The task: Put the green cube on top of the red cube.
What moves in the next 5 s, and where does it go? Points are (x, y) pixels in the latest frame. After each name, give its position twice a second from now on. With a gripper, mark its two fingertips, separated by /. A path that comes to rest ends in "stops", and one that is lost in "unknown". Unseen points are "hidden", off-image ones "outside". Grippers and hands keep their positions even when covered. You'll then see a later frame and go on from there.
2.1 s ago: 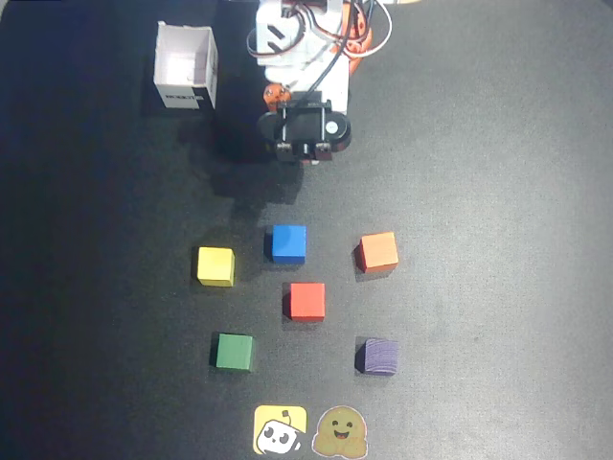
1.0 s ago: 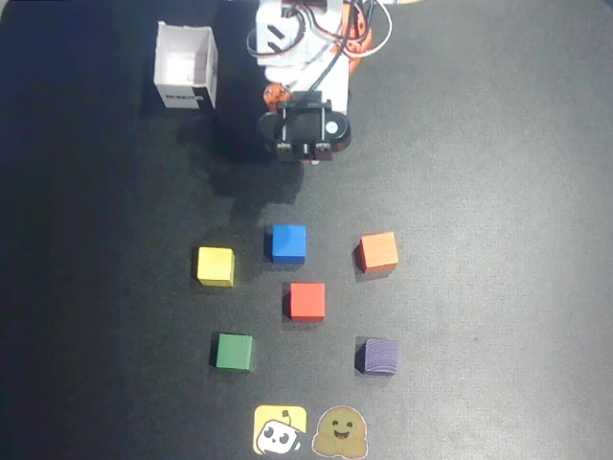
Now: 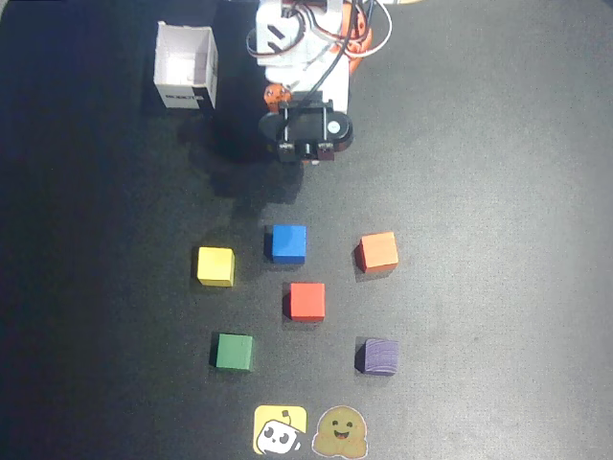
gripper: (309, 159)/(308, 159) (309, 159)/(308, 159) (309, 159)/(307, 159) (316, 167)/(307, 167) (305, 221)/(290, 220) (275, 280)/(250, 276) (267, 306)/(235, 301) (261, 329)/(227, 323) (259, 341)/(225, 335) stops

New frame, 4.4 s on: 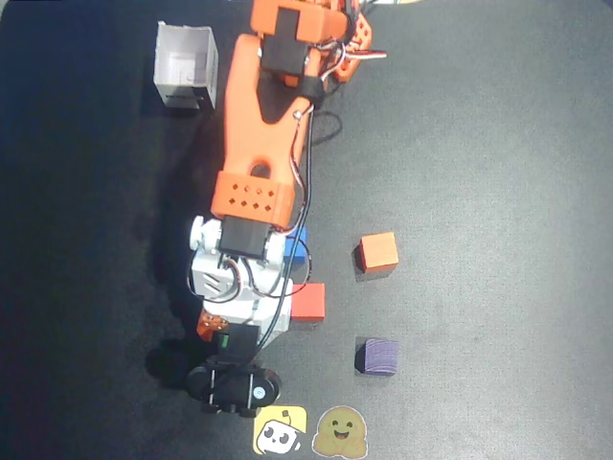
green cube: (235, 352) hidden hidden hidden hidden hidden (295, 304) (305, 300) hidden hidden hidden
gripper: (257, 344)/(224, 338) (259, 344)/(229, 338) (250, 342)/(230, 338) (251, 336)/(231, 332) (252, 315)/(231, 312) (278, 295)/(257, 293) (309, 295)/(288, 293) (318, 294)/(297, 293) (320, 297)/(299, 296) (322, 297)/(301, 295) (325, 286)/(304, 285)

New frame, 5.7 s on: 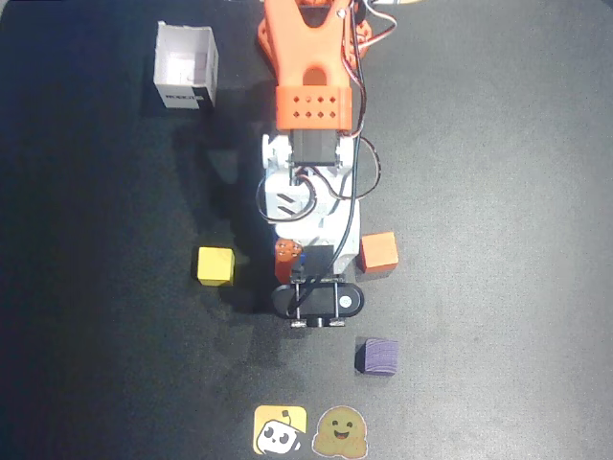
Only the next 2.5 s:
gripper: (325, 283)/(303, 282) (325, 284)/(299, 283) (325, 287)/(292, 285) (325, 273)/(290, 271) (321, 227)/(320, 227) (318, 188)/(318, 188)

